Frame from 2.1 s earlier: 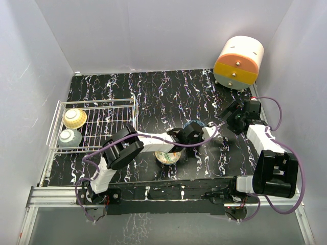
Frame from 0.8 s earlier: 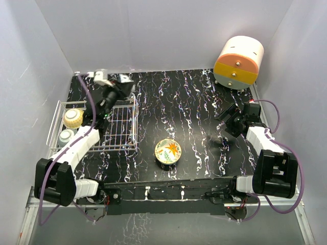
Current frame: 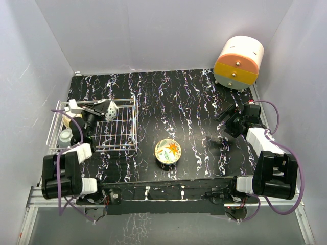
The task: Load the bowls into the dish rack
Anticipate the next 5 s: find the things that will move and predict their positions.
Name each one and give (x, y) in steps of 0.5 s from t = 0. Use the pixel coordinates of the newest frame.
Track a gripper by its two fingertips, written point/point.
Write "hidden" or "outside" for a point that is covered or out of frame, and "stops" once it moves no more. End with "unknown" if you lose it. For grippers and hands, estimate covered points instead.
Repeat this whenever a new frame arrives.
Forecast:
white bowl with blue dots: (110, 110) (112, 115) (109, 117) (104, 116) (102, 116) (99, 119) (99, 119) (101, 117) stops
robot's left gripper: (109, 101)/(109, 100) (111, 107)/(111, 105) (105, 114)/(106, 108) (99, 120)/(103, 108) (93, 123)/(100, 109) (88, 121)/(97, 107) (90, 120)/(99, 107) (92, 120)/(101, 107) (88, 120)/(98, 107) (116, 109)/(132, 105) (163, 129)/(179, 138)

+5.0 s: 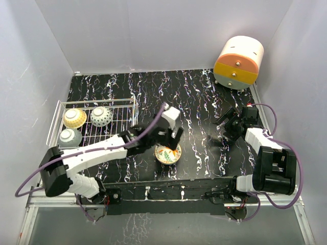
robot's left gripper: (164, 130)/(179, 139) (174, 142)/(186, 152) (176, 146)/(187, 155) (173, 149)/(184, 155) (174, 151)/(184, 158) (174, 155)/(180, 159) stops

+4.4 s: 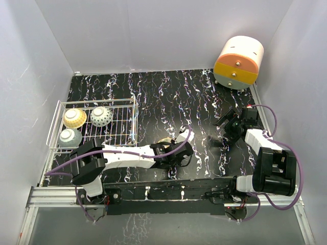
cream bowl with orange flower: (167, 150) (167, 150) (167, 150) (167, 149) (167, 149) (165, 146) (163, 137) (147, 109) (131, 100) (121, 110) (120, 117)
robot's left gripper: (177, 154)/(180, 156) (175, 153)/(181, 156) (177, 154)/(179, 155) (176, 152)/(177, 152) (177, 150)/(178, 151) (175, 147)/(176, 147) (177, 136)/(178, 137) (158, 103)/(159, 104) (128, 95)/(130, 95) (120, 102)/(121, 102) (118, 112)/(119, 111)

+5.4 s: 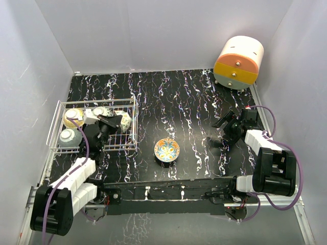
cream bowl with orange flower: (122, 121) (123, 124) (121, 126) (119, 127) (116, 128) (113, 132) stops
robot's left gripper: (120, 116)/(121, 115) (120, 118)/(120, 118) (116, 122)/(116, 122) (109, 129)/(111, 125) (107, 133)/(111, 124) (101, 139)/(111, 127) (99, 131)/(111, 120) (102, 132)/(115, 121) (94, 129)/(109, 120) (96, 126)/(113, 119) (101, 128)/(118, 123)

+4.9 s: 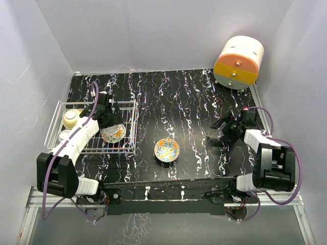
cream bowl with orange flower: (113, 132) (110, 134) (106, 136) (102, 138) (101, 139) (97, 140) (93, 140) stops
robot's left gripper: (101, 127)/(118, 122) (95, 129)/(113, 125) (86, 138)/(104, 132) (103, 126)/(119, 121) (112, 127)/(127, 123) (100, 132)/(116, 127) (95, 131)/(112, 125) (110, 112)/(127, 111) (163, 136)/(176, 149) (171, 149)/(181, 163) (168, 154)/(178, 167)

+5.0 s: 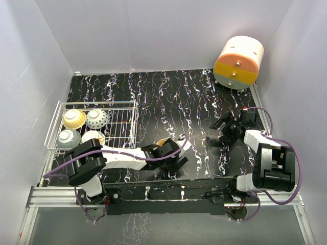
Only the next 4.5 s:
orange and blue patterned bowl: (167, 150) (167, 147) hidden (146, 113) (124, 115) (119, 117) (121, 120) (124, 122) (126, 126) (126, 126)
robot's left gripper: (169, 154)/(178, 166) (176, 153)/(177, 154) (177, 141)/(178, 143) (151, 101)/(152, 101) (120, 104)/(121, 104) (120, 110)/(120, 109) (121, 112)/(121, 111) (117, 118)/(117, 115) (112, 126)/(113, 119) (114, 109)/(120, 102)

